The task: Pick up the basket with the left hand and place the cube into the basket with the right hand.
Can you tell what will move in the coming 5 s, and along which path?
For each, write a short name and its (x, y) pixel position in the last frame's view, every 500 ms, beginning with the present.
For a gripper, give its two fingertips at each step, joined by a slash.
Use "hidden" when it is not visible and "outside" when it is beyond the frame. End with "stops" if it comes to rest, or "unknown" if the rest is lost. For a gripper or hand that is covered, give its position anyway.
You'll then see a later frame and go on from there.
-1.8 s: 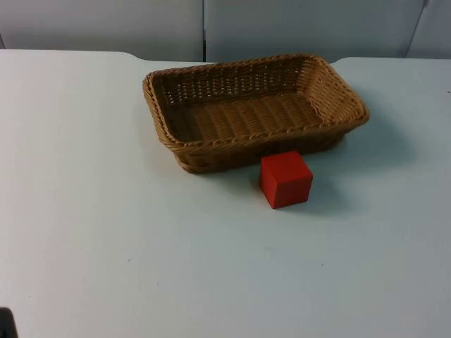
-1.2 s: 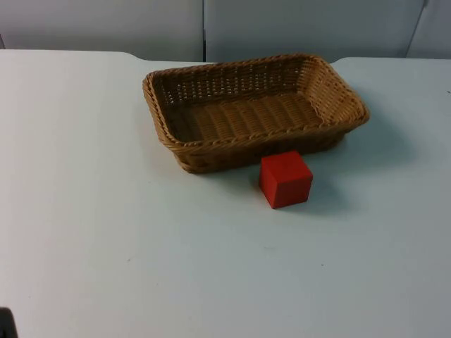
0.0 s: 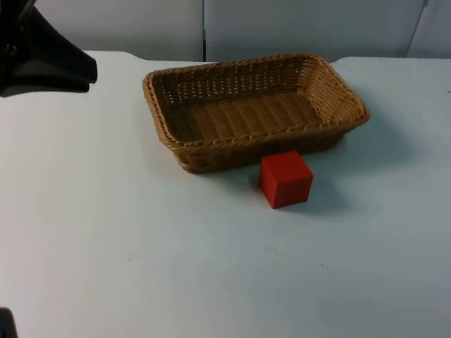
brown wicker basket: (255, 113) (255, 113) (255, 113) (255, 113) (255, 113) (260, 82) (262, 48) (242, 39) (227, 43) (228, 34) (228, 26)
robot's left gripper: (90, 87)/(96, 80) (114, 124)/(142, 89) (127, 123)/(159, 97) (132, 132)/(163, 111) (147, 127)/(175, 105) (164, 119)/(170, 113) (167, 78)/(172, 71) (131, 37)/(138, 30) (102, 48)/(109, 42) (93, 39)/(100, 33) (109, 23)/(116, 16)

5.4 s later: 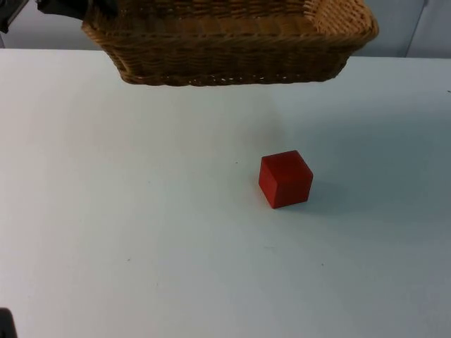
brown wicker basket: (229, 19) (229, 18) (228, 26) (225, 46) (222, 66) (221, 68) (221, 69) (221, 69) (221, 69) (217, 65) (213, 59)
robot's left gripper: (109, 22)/(116, 15) (108, 22)/(116, 14) (108, 21)/(115, 14) (110, 37)/(117, 30) (113, 60)/(120, 54) (113, 65)/(120, 59) (113, 64)/(120, 58) (113, 64)/(120, 58) (113, 64)/(120, 58) (112, 56)/(119, 51) (110, 45)/(117, 39)

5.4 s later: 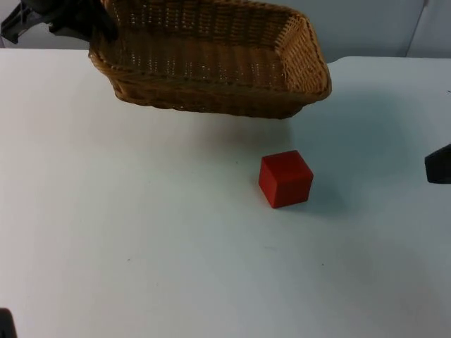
robot's right gripper: (435, 169)/(435, 169) (390, 175)/(390, 175) (362, 191)/(373, 192) (303, 177)/(337, 173) (284, 182)/(327, 179) (279, 200)/(319, 192) (268, 159)/(306, 148) (266, 159)/(304, 148) (264, 179)/(301, 168) (260, 174)/(297, 162) (280, 170)/(311, 164)

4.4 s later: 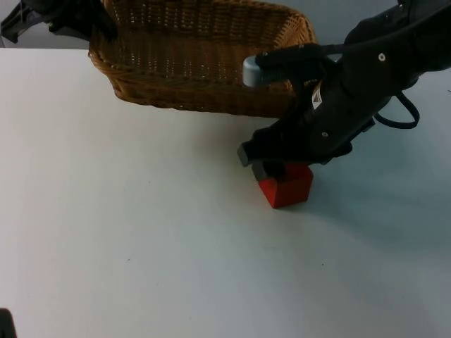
brown wicker basket: (209, 55) (209, 55) (209, 55) (209, 55) (209, 55) (209, 55) (209, 55) (204, 61) (202, 63) (201, 59) (199, 55)
red cube: (285, 179) (287, 177) (309, 173) (269, 168) (273, 53) (289, 17) (286, 51) (272, 78) (270, 82) (268, 79) (266, 75)
robot's right gripper: (260, 174)/(297, 163) (269, 172)/(305, 163) (290, 168)/(322, 164) (252, 161)/(284, 154) outside (270, 11)/(304, 6) (274, 13)/(308, 9) (255, 24)/(313, 16) outside outside outside

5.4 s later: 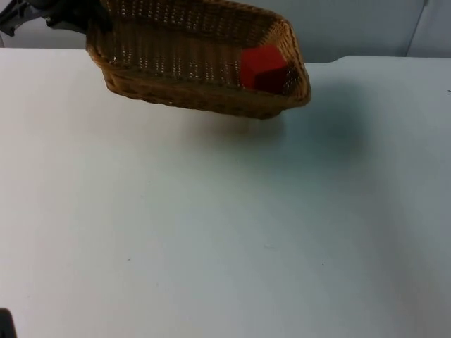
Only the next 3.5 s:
brown wicker basket: (198, 52) (197, 90) (232, 118) (235, 129) (239, 139) (241, 146) stops
red cube: (264, 71) (270, 120) (303, 134) (306, 144) (310, 154) (311, 160) stops
robot's left gripper: (104, 33)/(111, 28) (105, 57)/(112, 53) (129, 101)/(136, 95) (142, 114)/(148, 108) (131, 128)/(161, 99) (76, 124)/(89, 115) outside outside

